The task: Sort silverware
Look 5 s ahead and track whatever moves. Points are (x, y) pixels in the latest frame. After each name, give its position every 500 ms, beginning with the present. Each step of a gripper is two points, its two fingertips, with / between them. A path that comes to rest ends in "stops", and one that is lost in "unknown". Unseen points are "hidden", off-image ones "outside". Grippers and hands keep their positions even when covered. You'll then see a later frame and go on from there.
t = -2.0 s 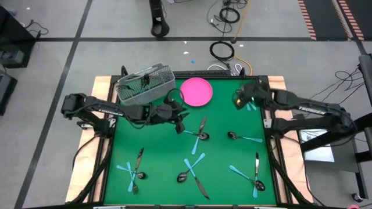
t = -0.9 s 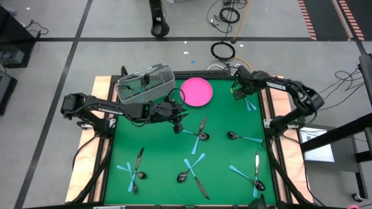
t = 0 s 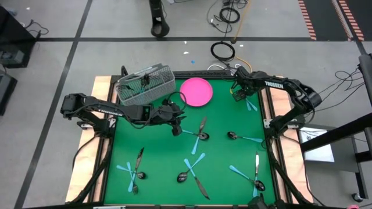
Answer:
robot's right gripper: (244, 95)/(248, 93) (243, 94)/(248, 91) (243, 94)/(248, 92) (245, 93)/(249, 91) (245, 94)/(249, 92) (244, 96)/(248, 94) (242, 98)/(245, 96) (239, 97)/(243, 95) (242, 97)/(245, 95) (238, 100)/(241, 98) (244, 94)/(247, 93)

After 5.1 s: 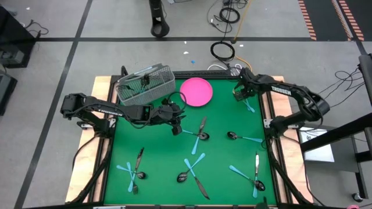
blue-handled fork: (246, 100) (246, 100) (246, 100) (246, 100) (246, 100) (246, 100) (246, 100) (238, 94) (225, 94) (212, 96) (210, 99)
robot's left gripper: (184, 112)/(186, 115) (184, 112)/(186, 115) (184, 112)/(186, 115) (185, 113)/(186, 116) (185, 113)/(186, 117) (185, 113)/(186, 117) (185, 114)/(186, 117) (187, 113)/(188, 117) (185, 106)/(186, 110) (189, 109)/(190, 113) (199, 108)/(200, 111)
robot's right gripper: (245, 94)/(248, 93) (244, 94)/(247, 93) (243, 97)/(247, 95) (244, 99)/(247, 97) (244, 100)/(245, 100) (245, 98)/(245, 98) (243, 93)/(243, 93) (245, 84)/(245, 84) (227, 84)/(227, 83) (213, 99)/(213, 99) (209, 107)/(209, 107)

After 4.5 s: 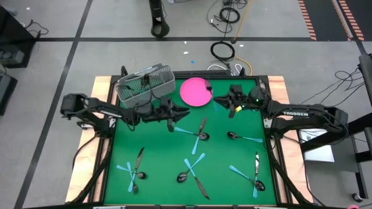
blue-handled fork: (212, 96) (210, 99) (208, 102) (207, 104) (207, 104) (208, 105) (202, 102) (168, 91) (141, 81) hidden hidden
robot's left gripper: (189, 109)/(190, 113) (199, 108)/(200, 111) (204, 107)/(205, 110) (209, 105)/(210, 109) (210, 107)/(210, 110) (210, 108)/(210, 108) (208, 108)/(208, 108) (176, 88)/(176, 88) (145, 79)/(145, 79) (139, 79)/(139, 79) (139, 84)/(140, 84)
robot's right gripper: (213, 99)/(213, 99) (209, 107)/(209, 107) (209, 109)/(209, 109) (209, 110)/(209, 110) (209, 110)/(209, 110) (209, 110)/(209, 110) (214, 107)/(214, 102) (212, 115)/(213, 109) stops

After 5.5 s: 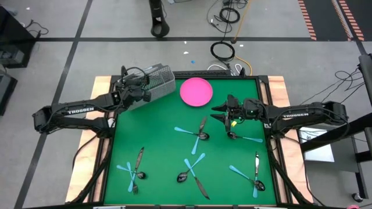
robot's left gripper: (139, 85)/(141, 85) (135, 82)/(140, 83) (150, 88)/(153, 91) (172, 117)/(174, 122) (181, 130)/(182, 136) (183, 143)/(182, 149) (179, 140)/(180, 145) (185, 134)/(185, 139) (191, 133)/(190, 138) stops
robot's right gripper: (210, 115)/(211, 109) (210, 115)/(211, 109) (210, 114)/(211, 109) (210, 115)/(211, 109) (208, 122)/(208, 116) (204, 136)/(203, 129) (201, 136)/(201, 129) (201, 121)/(204, 115) (201, 125)/(204, 118) (207, 124)/(209, 117) (206, 124)/(208, 117)

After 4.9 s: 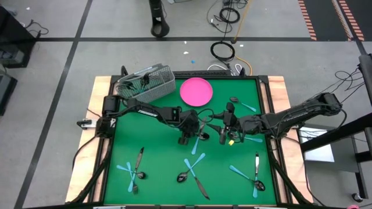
blue-handled spoon: (192, 133) (189, 131) (186, 128) hidden hidden hidden (171, 105) (165, 91) (158, 77) (157, 71) (156, 70)
blue-handled knife: (199, 136) (196, 135) (194, 134) (192, 136) stops
robot's left gripper: (193, 132)/(192, 136) (191, 133)/(191, 133) (185, 130)/(185, 130) (177, 120)/(177, 121) (170, 112)/(170, 113) (172, 110)/(171, 111) (169, 106)/(170, 106) (164, 91)/(164, 92) (160, 73)/(160, 74) (161, 68)/(161, 69) (159, 67)/(159, 67)

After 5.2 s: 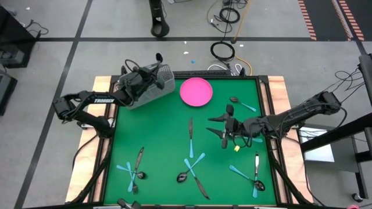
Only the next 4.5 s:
blue-handled spoon: (155, 69) (158, 77) stops
robot's left gripper: (158, 68)/(158, 68) (159, 72)/(161, 73) (162, 72)/(165, 74) (166, 104)/(168, 108) (157, 145)/(158, 150) (145, 168)/(145, 173) (130, 168)/(129, 173) (133, 170)/(132, 175) stops
robot's right gripper: (206, 128)/(208, 120) (206, 125)/(207, 118) (206, 125)/(207, 117) (206, 125)/(207, 117) (205, 121)/(207, 113) (203, 119)/(205, 112) (204, 130)/(205, 123) (197, 134)/(197, 127) stops

